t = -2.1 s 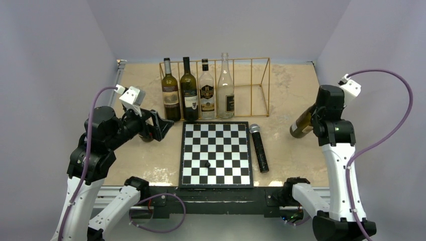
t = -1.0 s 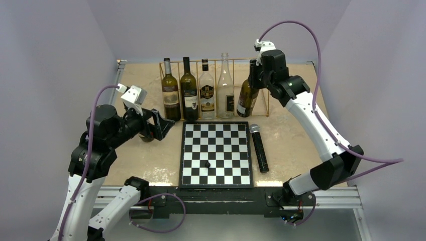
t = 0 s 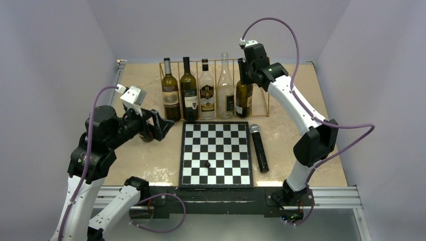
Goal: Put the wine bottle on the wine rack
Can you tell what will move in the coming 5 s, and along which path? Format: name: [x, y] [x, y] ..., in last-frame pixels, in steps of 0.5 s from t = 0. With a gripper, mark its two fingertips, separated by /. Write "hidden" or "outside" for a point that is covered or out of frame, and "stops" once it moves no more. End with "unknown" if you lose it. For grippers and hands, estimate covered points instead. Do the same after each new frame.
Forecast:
dark wine bottle with black cap and cream label: [140, 122] [140, 122] [140, 122] [140, 122] [140, 122] [140, 122] [140, 122] [142, 121] [154, 121] [175, 128] [182, 132]
robot's left gripper: [155, 112]/[173, 121] [155, 112]/[173, 121] [154, 113]/[173, 121] [152, 115]/[171, 122] [141, 115]/[163, 121] [120, 116]/[143, 112] [125, 105]/[136, 102] [131, 105]/[137, 103] [139, 101]/[146, 101] [158, 105]/[163, 108] [165, 107]/[169, 111]
robot's right gripper: [243, 79]/[249, 78] [242, 77]/[247, 76] [239, 73]/[245, 72] [238, 72]/[246, 71] [238, 72]/[253, 70] [240, 81]/[254, 81] [245, 86]/[259, 86] [238, 94]/[255, 92] [214, 117]/[222, 101] [187, 133]/[191, 111] [178, 142]/[178, 120]

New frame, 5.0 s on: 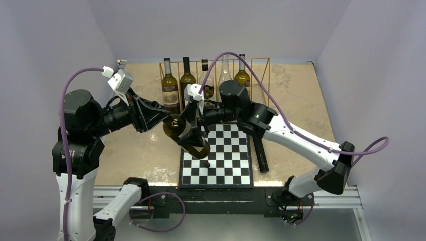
dark wine bottle with black cap and cream label: [182, 132] [181, 132] [187, 127] [217, 104] [261, 89] [263, 86] [261, 88] stops
robot's left gripper: [165, 107]/[169, 111] [164, 105]/[168, 109] [148, 94]/[166, 106] [127, 95]/[150, 100] [136, 105]/[158, 110] [138, 106]/[159, 111] [139, 105]/[160, 110] [138, 105]/[160, 110] [137, 107]/[159, 112] stops
robot's right gripper: [179, 142]/[179, 119] [175, 141]/[176, 124] [177, 132]/[184, 117] [206, 106]/[220, 95] [252, 87]/[270, 84] [259, 82]/[275, 82] [255, 84]/[270, 84] stops

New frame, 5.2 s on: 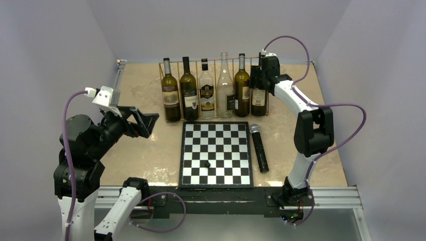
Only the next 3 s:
robot's left gripper: [136, 107]/[158, 113] [136, 107]/[158, 113] [136, 107]/[158, 113] [136, 107]/[158, 113] [135, 113]/[157, 118] [140, 130]/[161, 131] [132, 135]/[154, 136]
robot's right gripper: [253, 85]/[267, 85] [253, 84]/[268, 85] [254, 85]/[270, 86] [252, 83]/[271, 84] [259, 79]/[280, 82] [286, 102]/[309, 106] [298, 122]/[322, 126]

